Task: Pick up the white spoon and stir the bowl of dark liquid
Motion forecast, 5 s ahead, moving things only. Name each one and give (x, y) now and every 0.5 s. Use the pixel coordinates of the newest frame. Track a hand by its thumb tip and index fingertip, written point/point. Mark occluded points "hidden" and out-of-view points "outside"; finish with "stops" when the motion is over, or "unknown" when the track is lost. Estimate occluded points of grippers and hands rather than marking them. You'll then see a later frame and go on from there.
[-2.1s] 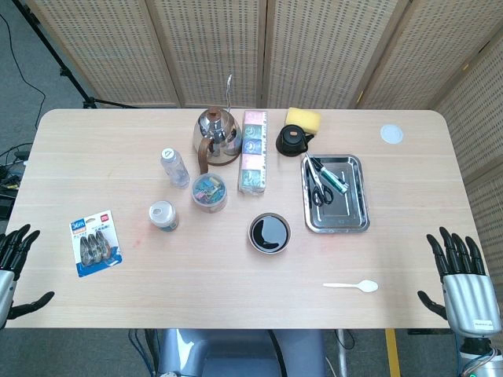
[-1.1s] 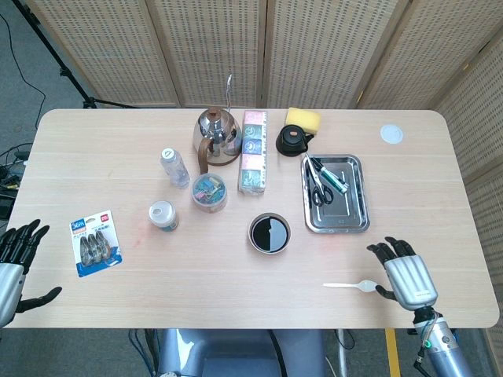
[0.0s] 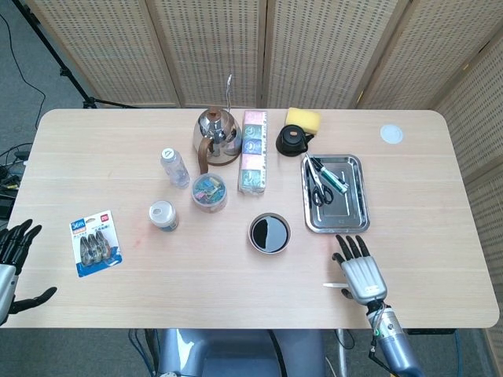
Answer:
white plastic spoon: (351, 286) (351, 286) (351, 286) (351, 286) (351, 286) (351, 286) (351, 283) (348, 275) (332, 259) (307, 236) (272, 230)
right robot hand: (343, 290)/(333, 258) (334, 291)/(329, 267) (325, 289)/(323, 274) (323, 288)/(321, 277) (325, 288)/(323, 280) (327, 287)/(325, 281) (330, 287)/(328, 282) (329, 284)/(327, 280) (313, 267)/(312, 262) (289, 241)/(289, 234) (259, 232)/(258, 225)

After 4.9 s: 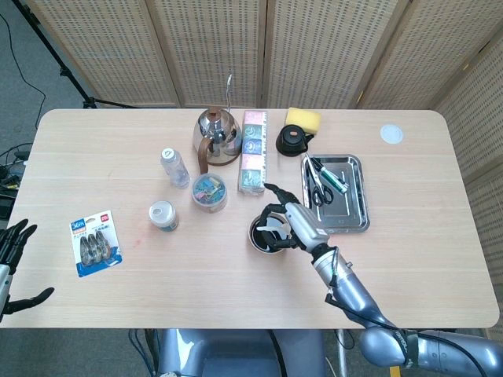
white plastic spoon: (276, 230) (258, 229) (260, 232) (262, 230) (266, 227) (270, 228) (262, 228) (267, 231) (259, 234) (266, 224) (271, 231)
right robot hand: (263, 232)/(262, 225) (244, 231)/(243, 225) (248, 232)/(246, 226) (251, 230)/(249, 223) (257, 226)/(255, 219) (261, 226)/(260, 219) (254, 227)/(253, 219) (261, 228)/(259, 220) (251, 232)/(249, 225) (259, 221)/(257, 213) (265, 226)/(264, 219)

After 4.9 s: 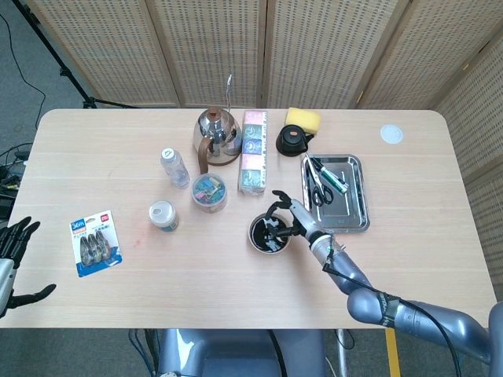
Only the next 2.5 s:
white plastic spoon: (273, 231) (263, 232) (265, 224) (275, 226) (273, 231) (271, 230)
right robot hand: (267, 225)/(266, 218) (257, 228)/(255, 222) (260, 217)/(259, 210) (273, 221)/(271, 213) (268, 225)/(267, 218) (268, 225)/(264, 216)

